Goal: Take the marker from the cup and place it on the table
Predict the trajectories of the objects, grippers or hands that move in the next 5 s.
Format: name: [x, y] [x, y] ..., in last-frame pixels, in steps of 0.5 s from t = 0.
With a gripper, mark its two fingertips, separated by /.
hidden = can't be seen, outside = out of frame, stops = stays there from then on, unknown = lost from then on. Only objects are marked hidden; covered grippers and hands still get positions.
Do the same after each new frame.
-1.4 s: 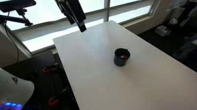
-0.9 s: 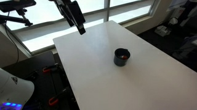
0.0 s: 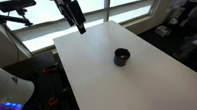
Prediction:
gripper: [84, 32]/[74, 25] [95, 31]/[83, 25] [118, 41]/[103, 35] [132, 49]/[115, 42] [135, 52]/[119, 46] [136, 56]/[120, 51] [135, 59]/[120, 54] [135, 53]/[120, 49] [132, 56]/[118, 53] [133, 61]/[119, 57] [132, 61]/[120, 57]

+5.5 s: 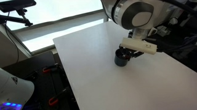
gripper: [129, 60]/[125, 59] [128, 60]/[127, 60] [133, 59]/[126, 58] [136, 56]/[122, 53] [133, 54]/[120, 51] [131, 55]/[118, 52] [129, 55]/[120, 52] [129, 55]/[118, 52] [128, 56]/[119, 54] [126, 57]/[121, 55] [128, 58]/[119, 55]

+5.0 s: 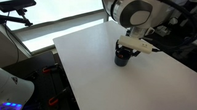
marker with red cap: [122, 57] [123, 57] [124, 54] [128, 45] [129, 39] [122, 39] [112, 42] [106, 45] [108, 51] [112, 59] [116, 63]
dark blue cup: [123, 57] [123, 57] [123, 57] [124, 54] stops
gripper: [128, 58]/[119, 55] [125, 59]/[122, 58] [124, 58]/[122, 57] [128, 49]/[126, 48] [132, 40]/[129, 39] [122, 41]/[119, 40] [111, 42]/[109, 41] [104, 48]/[101, 47] [106, 52]/[103, 51] [111, 62]/[109, 60] [116, 66]/[113, 65]

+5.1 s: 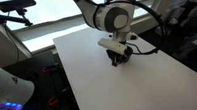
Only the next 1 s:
marker with red cap: [117, 63] [119, 64] [119, 69]
gripper: [116, 66]/[114, 65] [118, 66]/[116, 65] [121, 68]/[113, 64]

